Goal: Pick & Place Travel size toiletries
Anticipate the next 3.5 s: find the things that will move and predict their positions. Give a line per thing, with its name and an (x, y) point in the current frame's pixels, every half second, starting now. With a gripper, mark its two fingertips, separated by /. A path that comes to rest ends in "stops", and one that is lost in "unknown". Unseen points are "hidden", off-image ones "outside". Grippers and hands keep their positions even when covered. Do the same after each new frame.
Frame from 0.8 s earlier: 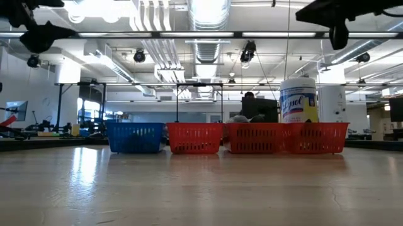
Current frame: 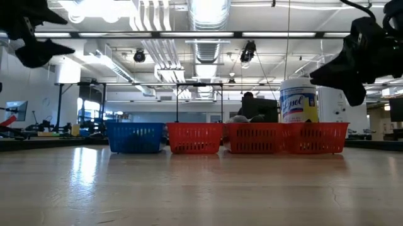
robot's left gripper: (73, 52)/(68, 28) (87, 96)/(90, 82) (106, 69)/(98, 55) (101, 67)/(87, 45) stops
robot's right gripper: (310, 76)/(310, 81) (310, 75)/(310, 83) (310, 77)/(310, 86) (310, 77)/(310, 88) (316, 55)/(310, 66) (346, 34)/(331, 41) (343, 37)/(332, 44) (341, 39)/(335, 43)

